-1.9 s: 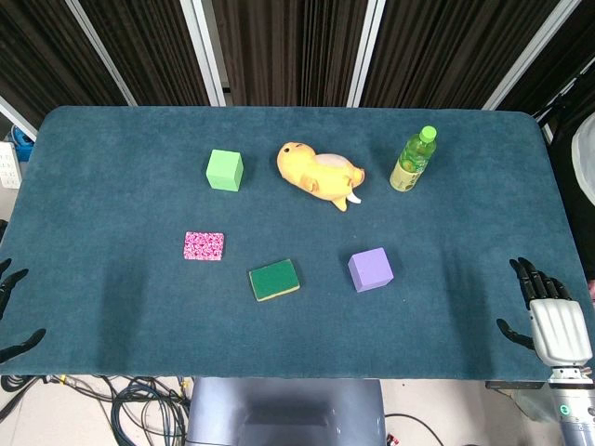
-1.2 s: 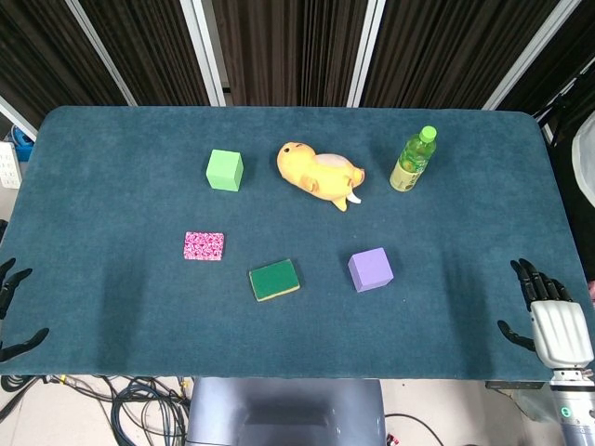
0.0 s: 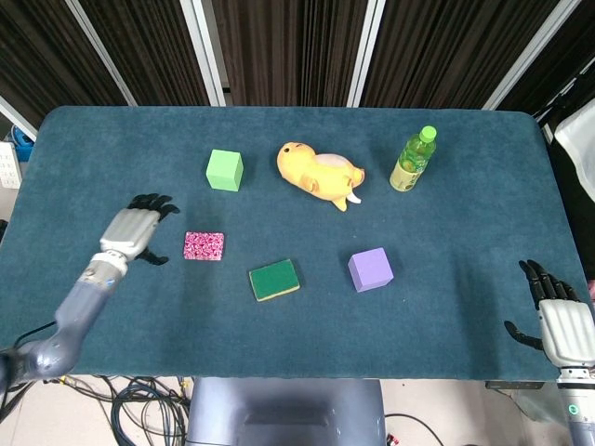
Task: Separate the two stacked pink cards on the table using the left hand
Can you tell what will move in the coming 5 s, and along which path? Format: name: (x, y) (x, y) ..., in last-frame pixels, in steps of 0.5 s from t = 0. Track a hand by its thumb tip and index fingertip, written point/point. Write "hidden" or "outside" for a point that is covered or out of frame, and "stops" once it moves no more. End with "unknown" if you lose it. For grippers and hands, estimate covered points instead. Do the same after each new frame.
pink patterned card: (204, 245) (204, 245) (204, 245) (204, 245) (204, 245) (204, 245) (204, 244) (204, 242) (216, 231) (244, 221) (257, 227)
left robot hand: (168, 259)/(179, 211) (195, 263)/(209, 223) (203, 262)/(215, 229) (202, 261)/(212, 231) (202, 260)/(211, 231) (201, 260)/(210, 231) (199, 259)/(208, 231) (200, 257)/(209, 228) (213, 247)/(222, 217) (242, 237)/(249, 207) (255, 242)/(263, 214)

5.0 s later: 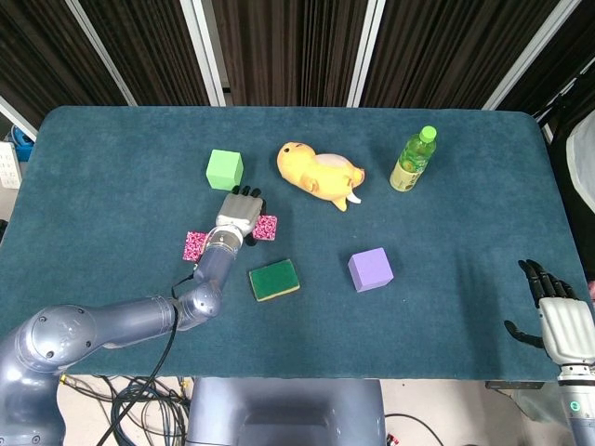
left robot hand: (255, 242)/(263, 214) (252, 245)/(261, 216) (252, 245)/(263, 210) (238, 244)/(251, 208) (194, 260)/(206, 221) (193, 269)/(205, 230) (199, 267)/(209, 229) stops

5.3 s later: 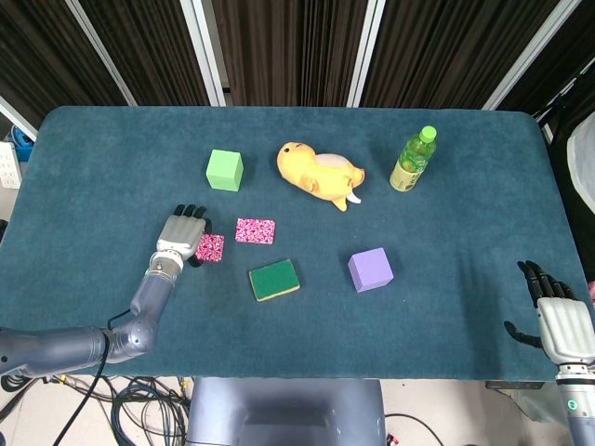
pink patterned card: (204, 247) (204, 247) (204, 247) (204, 247) (204, 247) (204, 247) (203, 247) (199, 257) (202, 278) (216, 282) (221, 282)
left robot hand: (201, 263)/(209, 233) (201, 262)/(209, 234) (201, 262)/(208, 233) (202, 262)/(210, 233) (202, 261)/(210, 234) (201, 262)/(209, 233) (200, 263)/(209, 233) (196, 273)/(205, 244) (199, 294)/(210, 265) (213, 298)/(224, 267) (215, 300)/(229, 264)
right robot hand: (505, 322)/(518, 262) (505, 322)/(519, 262) (505, 322)/(519, 262) (505, 322)/(519, 262) (505, 322)/(519, 262) (505, 322)/(519, 262) (505, 322)/(519, 262) (506, 322)/(520, 262) (509, 322)/(525, 261) (512, 322)/(528, 261) (513, 321)/(530, 260)

